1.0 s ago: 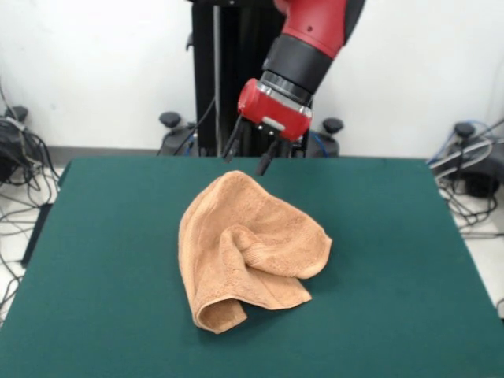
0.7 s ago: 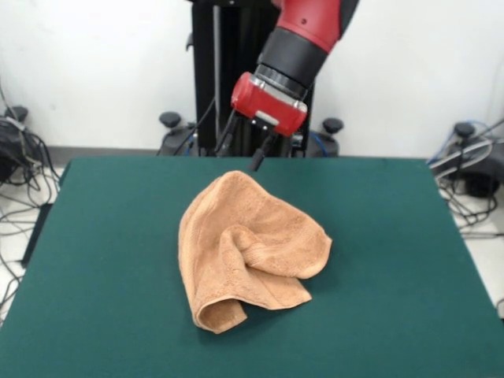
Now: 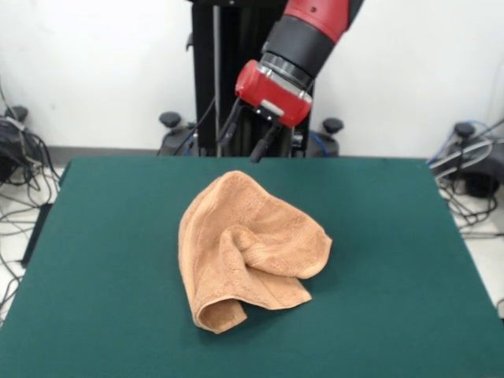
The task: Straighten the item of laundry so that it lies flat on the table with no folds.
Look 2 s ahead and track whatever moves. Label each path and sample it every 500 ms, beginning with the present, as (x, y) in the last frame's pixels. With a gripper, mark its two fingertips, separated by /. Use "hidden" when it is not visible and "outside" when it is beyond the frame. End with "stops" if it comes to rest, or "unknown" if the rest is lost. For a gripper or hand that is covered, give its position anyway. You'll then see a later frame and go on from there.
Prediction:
red robot gripper with black fingers: (220, 145)/(254, 161) (216, 145)/(246, 162) (207, 146)/(236, 163) (223, 143)/(249, 163) (209, 144)/(236, 165)

